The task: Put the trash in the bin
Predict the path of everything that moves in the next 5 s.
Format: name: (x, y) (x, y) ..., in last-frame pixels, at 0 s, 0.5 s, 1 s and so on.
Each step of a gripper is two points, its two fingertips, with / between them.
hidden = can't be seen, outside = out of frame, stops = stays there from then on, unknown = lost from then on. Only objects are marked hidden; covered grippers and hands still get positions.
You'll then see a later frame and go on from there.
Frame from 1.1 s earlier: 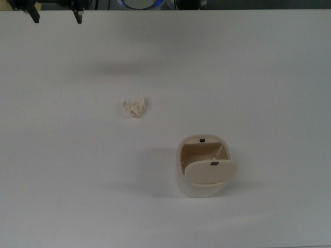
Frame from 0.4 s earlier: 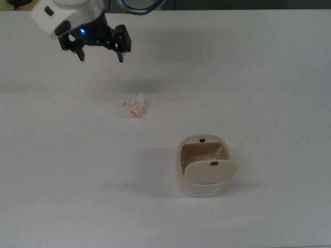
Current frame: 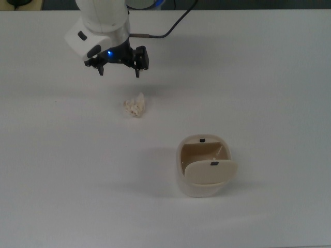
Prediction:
crumpled white paper: (135, 106) (135, 106) (135, 106) (135, 106) (132, 107) (131, 111) (143, 114) (176, 119) (197, 141) (203, 158) (204, 158)
gripper: (105, 73)/(137, 75) (116, 86)/(147, 89) (125, 98)/(153, 102) (125, 101)/(153, 106) (131, 105)/(145, 108) (136, 111)/(139, 111) (147, 115)/(151, 115) (188, 116)/(192, 117) (201, 144)/(208, 147) (194, 145)/(220, 156) (168, 111)/(204, 122)

